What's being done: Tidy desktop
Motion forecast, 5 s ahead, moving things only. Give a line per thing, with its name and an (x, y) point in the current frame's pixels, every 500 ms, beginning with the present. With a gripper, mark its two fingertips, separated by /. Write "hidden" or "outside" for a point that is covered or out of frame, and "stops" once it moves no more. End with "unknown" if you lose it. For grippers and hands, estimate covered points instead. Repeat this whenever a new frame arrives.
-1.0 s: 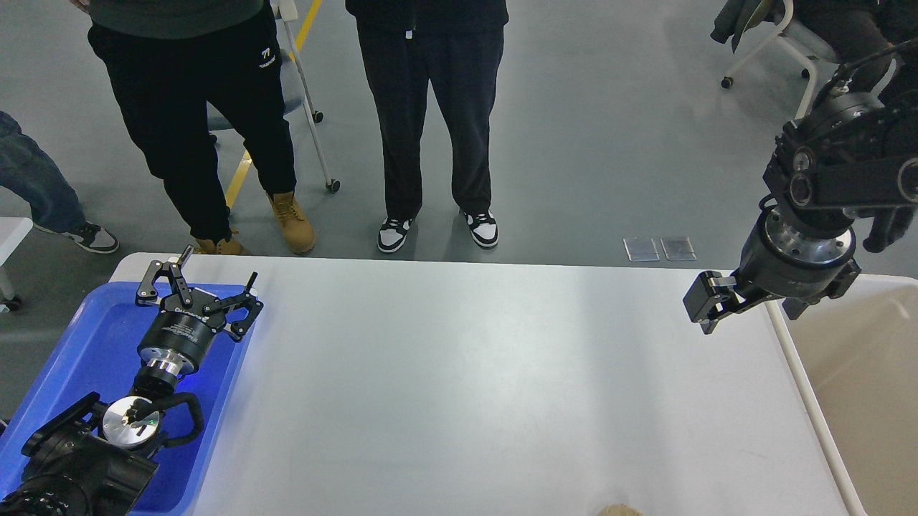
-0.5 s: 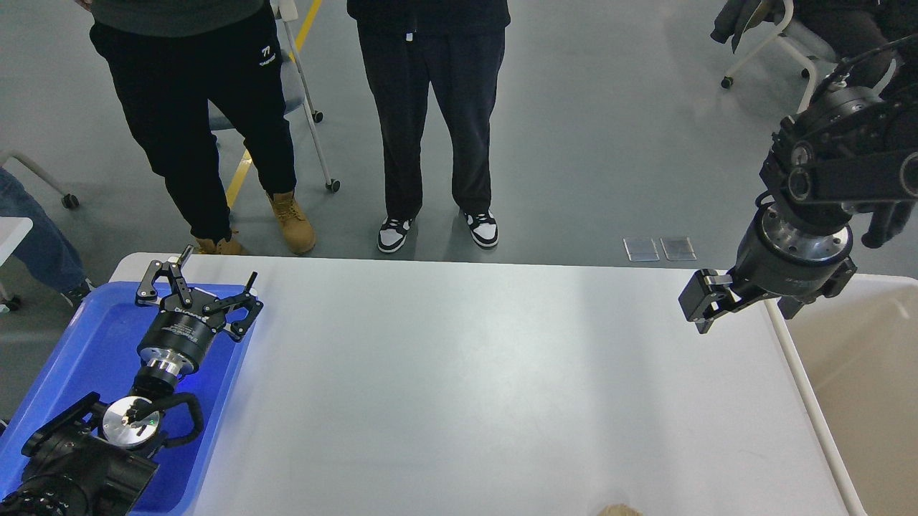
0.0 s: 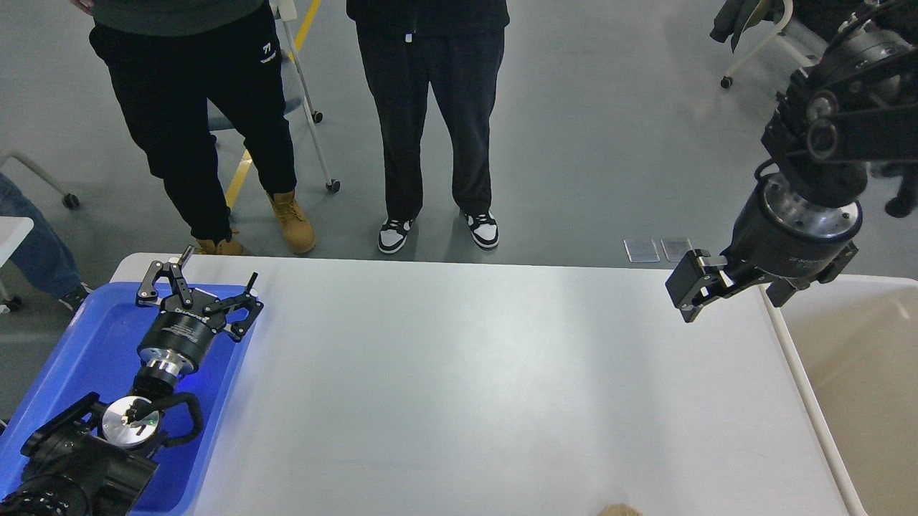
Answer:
crumpled beige paper ball: (620, 513) (620, 513) (620, 513) (620, 513) (620, 513) hidden hidden hidden (693, 488) (786, 362) (866, 228)
robot's right gripper: (668, 301)/(745, 290) (628, 371)/(704, 352) (584, 426)/(652, 406) (583, 482)/(648, 466) (572, 512)/(633, 500) outside/(635, 515) outside outside (662, 471)/(662, 471) (743, 363)/(743, 363) (839, 214)/(839, 214)

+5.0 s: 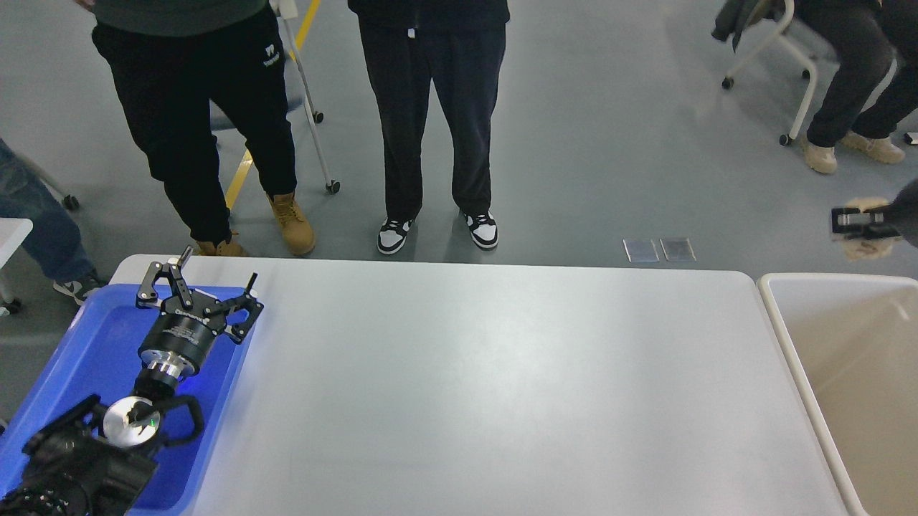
robot's right gripper: (834, 219)/(834, 219) outside outside outside outside (917, 326)/(898, 380) (909, 143)/(888, 208) (754, 24)/(713, 92) (677, 103)/(633, 154) (662, 175)/(620, 218) (672, 204)/(625, 241)

